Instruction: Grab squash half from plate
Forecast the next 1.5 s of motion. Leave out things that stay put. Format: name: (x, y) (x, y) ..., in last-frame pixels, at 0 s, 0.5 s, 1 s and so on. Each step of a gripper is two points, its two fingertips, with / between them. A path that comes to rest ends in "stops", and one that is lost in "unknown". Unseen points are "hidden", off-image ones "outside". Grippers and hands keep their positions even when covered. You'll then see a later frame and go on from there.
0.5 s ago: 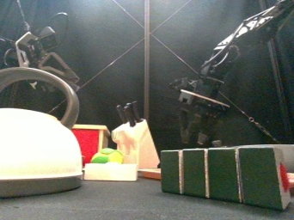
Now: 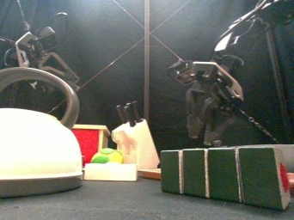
right gripper: (193, 138)/(207, 145) (216, 136)/(222, 147) (240, 156)/(233, 155) (246, 175)/(231, 171)

